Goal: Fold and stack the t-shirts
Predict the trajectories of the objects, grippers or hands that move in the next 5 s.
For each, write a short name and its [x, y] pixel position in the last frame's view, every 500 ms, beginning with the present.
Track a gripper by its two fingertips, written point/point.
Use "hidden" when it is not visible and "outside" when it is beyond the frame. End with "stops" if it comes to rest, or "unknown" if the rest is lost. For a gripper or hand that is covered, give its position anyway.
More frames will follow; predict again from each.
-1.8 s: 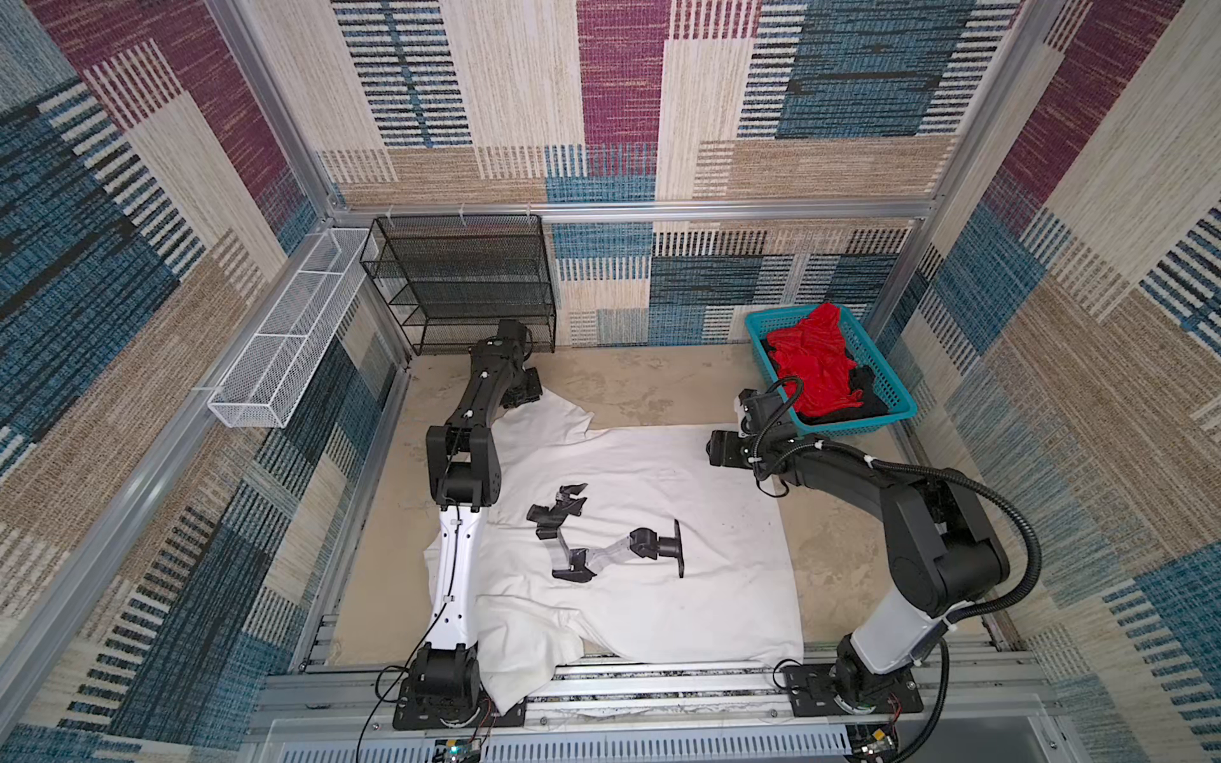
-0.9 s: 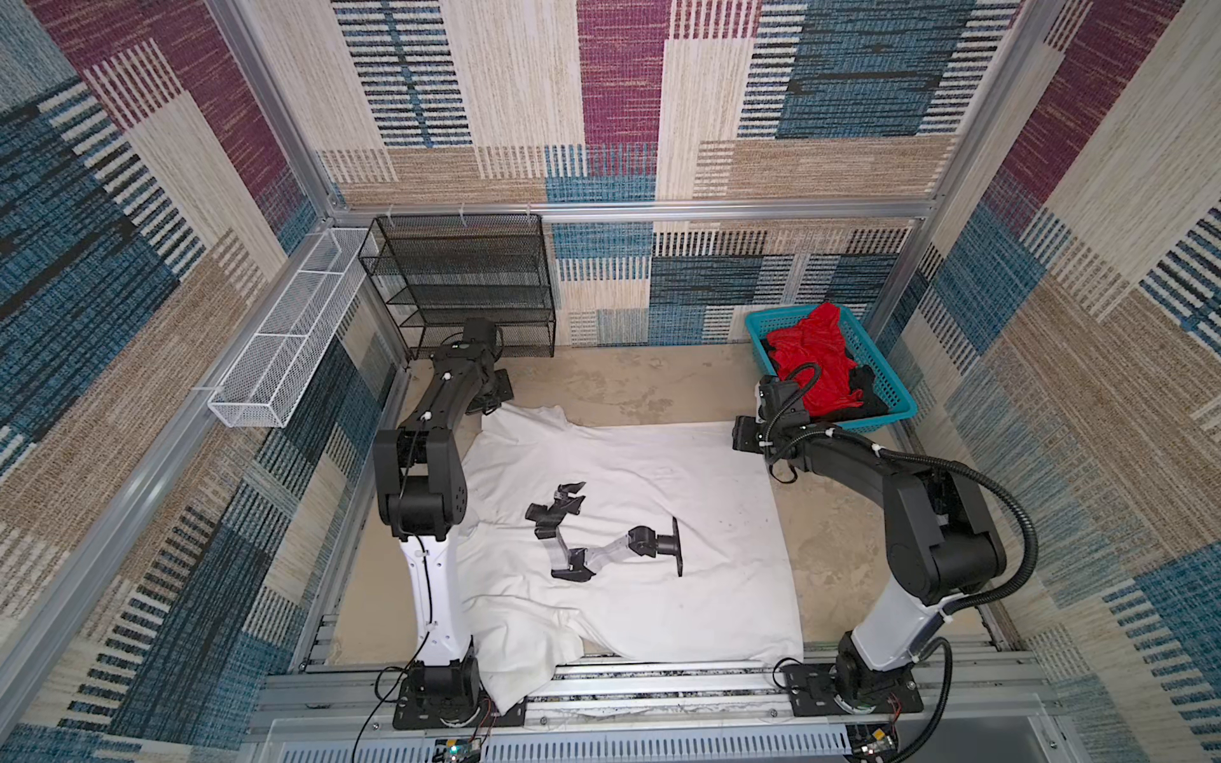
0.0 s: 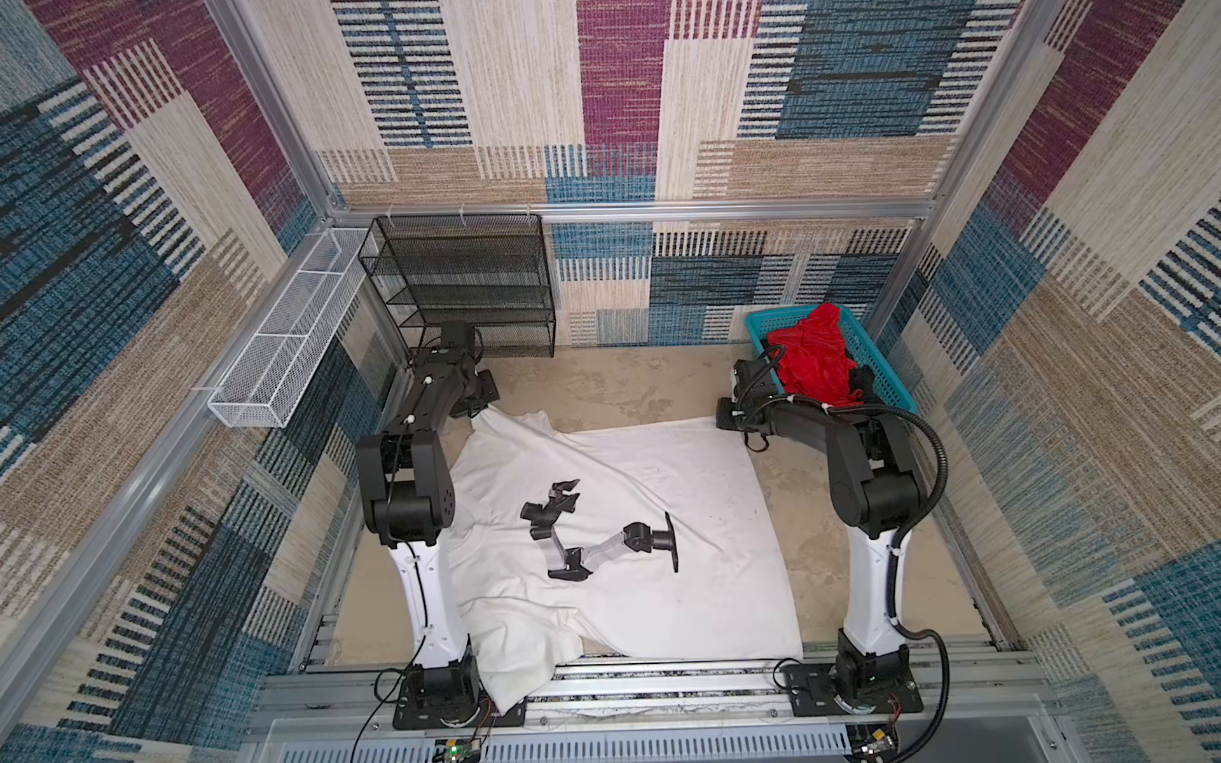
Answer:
left gripper: [494, 404]/[488, 408] [496, 402]/[490, 406] [496, 399]/[490, 402] [492, 383]/[486, 387] [483, 409]/[479, 413] [479, 451]/[475, 455] [477, 492]/[473, 496] [484, 533]/[468, 548] [534, 489]/[510, 500] [556, 482]/[530, 489] [562, 486]/[534, 491]
right gripper: [719, 416]/[719, 423] [717, 408]/[717, 416] [723, 406]/[723, 414] [733, 397]/[733, 404] [748, 411]/[748, 419] [758, 439]/[758, 446] [767, 462]/[768, 472] [772, 471]/[774, 490] [733, 474]/[735, 493] [725, 483]/[727, 502] [723, 488]/[725, 507]

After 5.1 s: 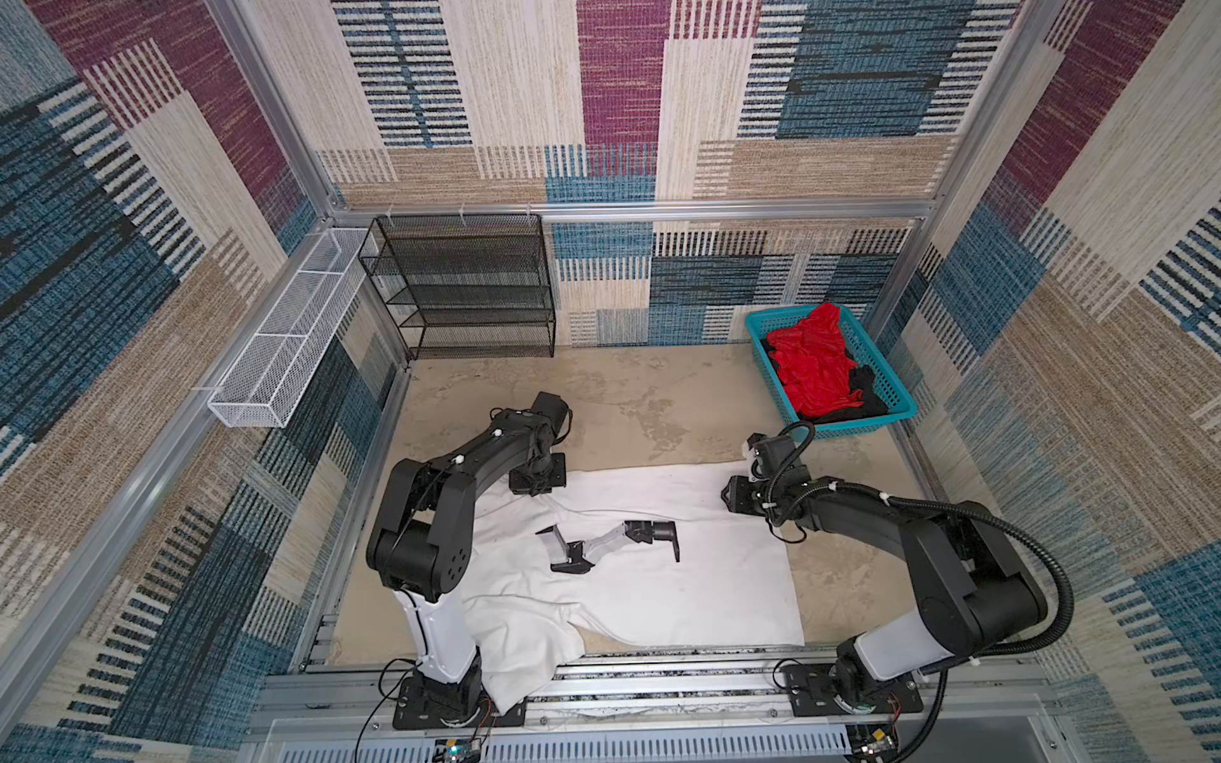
white printed t-shirt: [601, 565] [601, 565] [601, 561] [601, 561] [601, 561] [601, 561] [601, 561] [598, 561] [596, 559] [591, 545] [574, 498]
left gripper: [563, 486]/[534, 492] [557, 525]/[534, 530] [540, 538]/[523, 544] [517, 530]/[496, 540] [521, 536]/[485, 555] [524, 536]/[480, 559] [521, 543]/[478, 568] [524, 564]/[490, 583] [512, 513]/[480, 532] [502, 479]/[467, 500] [502, 425]/[469, 443]
right gripper: [723, 488]/[725, 507] [721, 486]/[723, 505] [717, 481]/[719, 500] [717, 483]/[719, 502] [717, 483]/[719, 502] [717, 483]/[719, 502] [717, 482]/[719, 501] [711, 479]/[714, 498] [708, 477]/[712, 495] [708, 463]/[712, 479] [698, 433]/[702, 448]

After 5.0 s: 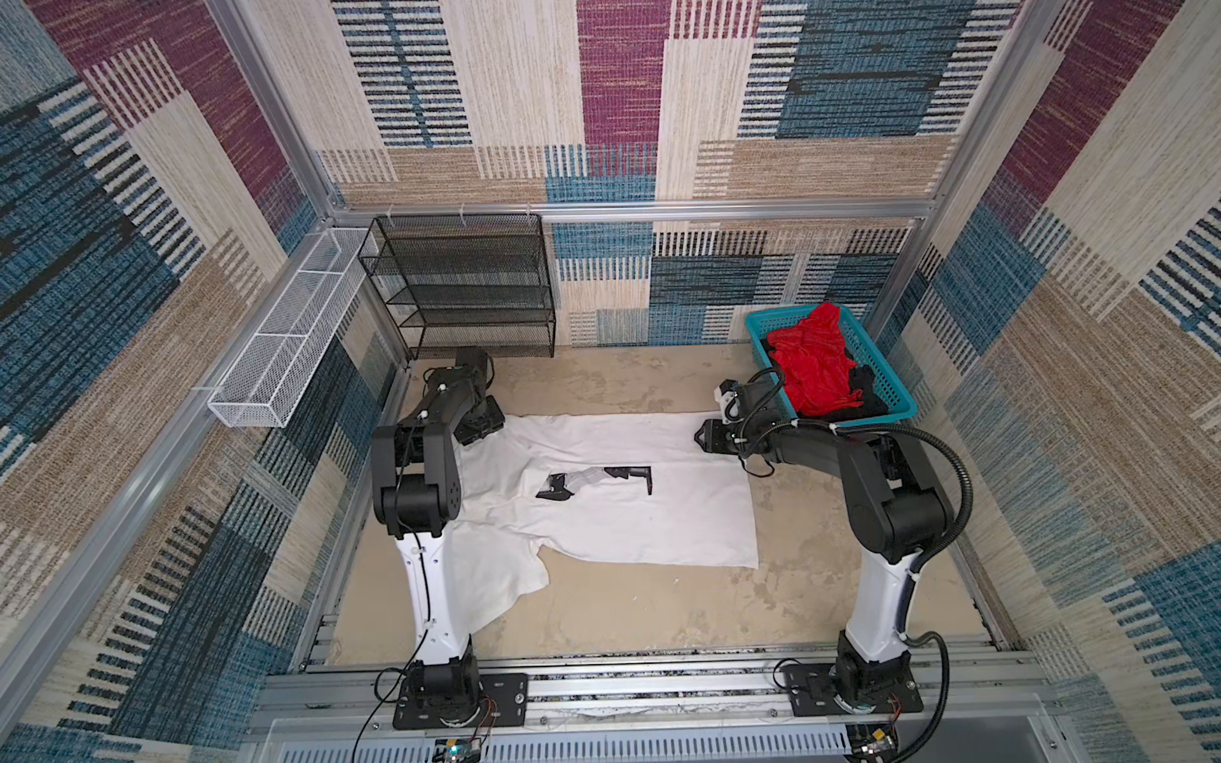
white printed t-shirt: [574, 498] [574, 498] [574, 498] [574, 498] [575, 499] [576, 503] [576, 499] [581, 470] stops
left gripper: [502, 425]/[469, 443] [565, 483]/[530, 488] [566, 486]/[527, 489] [565, 490]/[522, 490] [560, 485]/[516, 489] [542, 475]/[498, 483] [512, 473]/[474, 489] [510, 452]/[472, 469] [518, 527]/[477, 547] [506, 587]/[465, 616] [504, 581]/[465, 611]
right gripper: [698, 433]/[702, 448] [714, 469]/[719, 486] [718, 482]/[724, 500] [717, 485]/[723, 502] [717, 485]/[722, 502] [714, 473]/[720, 490] [701, 448]/[705, 464] [710, 410]/[713, 426] [715, 448]/[719, 465] [730, 493]/[736, 512] [738, 501]/[744, 517]

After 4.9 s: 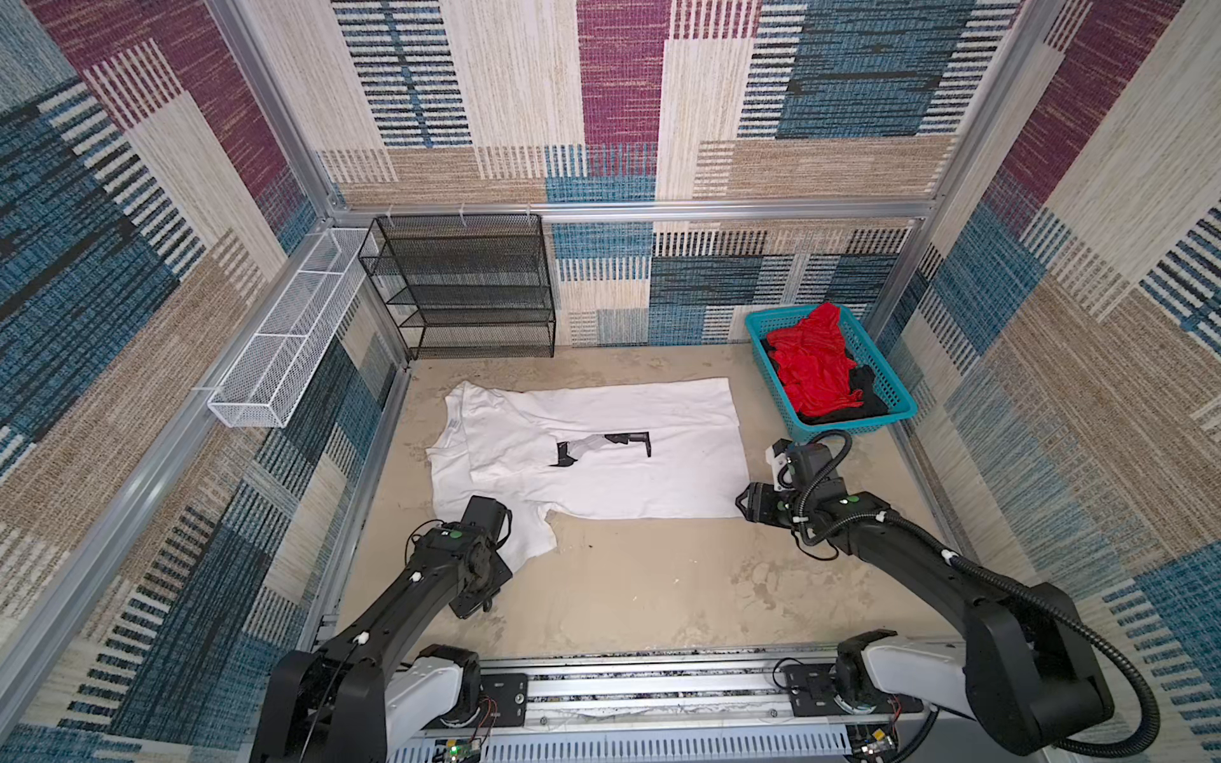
left gripper: [506, 586]/[465, 616] [496, 563]/[462, 591] [496, 563]/[462, 591] [491, 564]/[463, 587] [473, 568]/[467, 574] [475, 536]/[469, 542] [469, 467]/[464, 473] [471, 436]/[465, 442] [476, 420]/[470, 426] [479, 420]/[460, 435] [521, 460]/[483, 479]
right gripper: [736, 498]/[742, 515] [746, 513]/[750, 525] [741, 508]/[744, 517] [748, 510]/[750, 518] [757, 505]/[759, 513] [759, 490]/[759, 498] [752, 465]/[752, 473] [743, 446]/[745, 454] [740, 438]/[742, 445] [731, 427]/[735, 443] [715, 452]/[719, 467]

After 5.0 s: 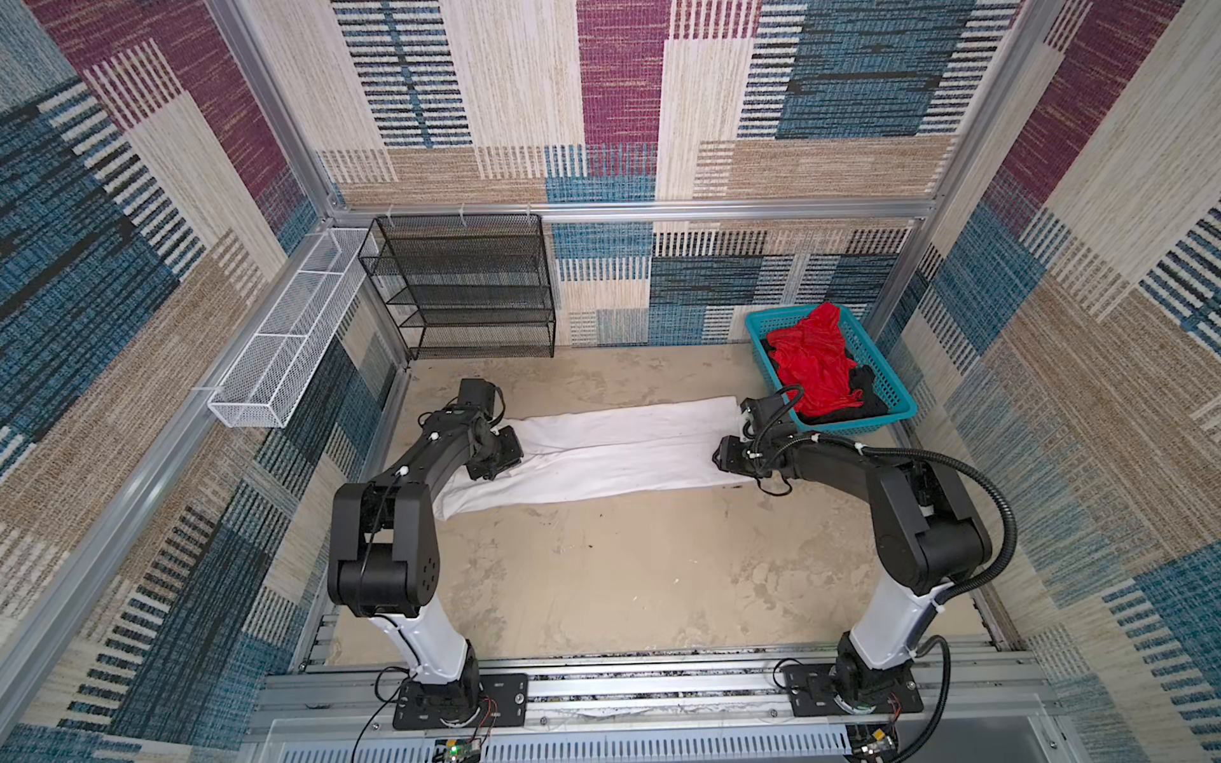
left gripper: [521, 460]/[483, 479] [525, 465]/[485, 481] [526, 446]/[486, 463] [528, 427]/[488, 442] [525, 458]/[485, 464] [527, 466]/[486, 468] [529, 464]/[491, 464] [539, 439]/[515, 438] [553, 425]/[535, 425] [527, 447]/[499, 452] [523, 445]/[488, 456]

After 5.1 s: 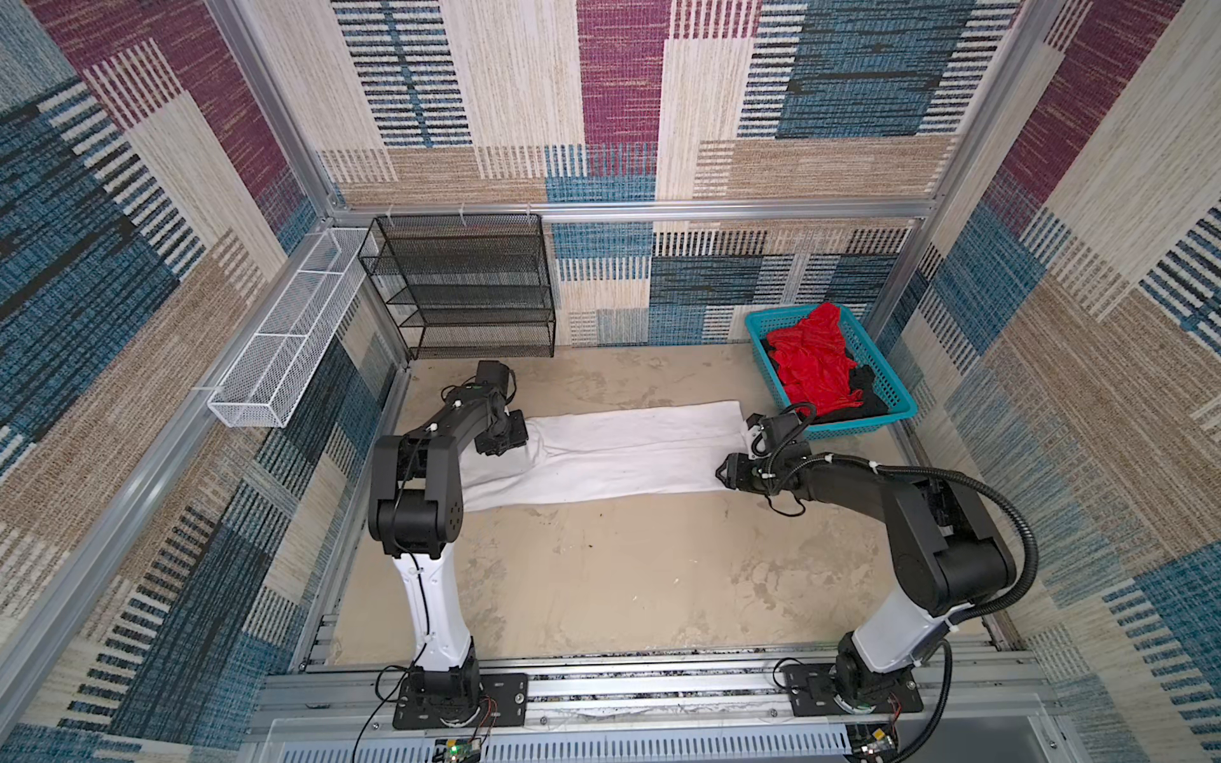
left gripper: [525, 443]/[488, 454] [527, 433]/[490, 444] [561, 435]/[525, 441] [562, 438]/[526, 442] [566, 437]/[529, 441] [568, 436]/[532, 439] [547, 451]/[512, 455] [512, 470]/[474, 483] [477, 490]/[437, 511] [500, 481]/[460, 500] [522, 471]/[482, 489]

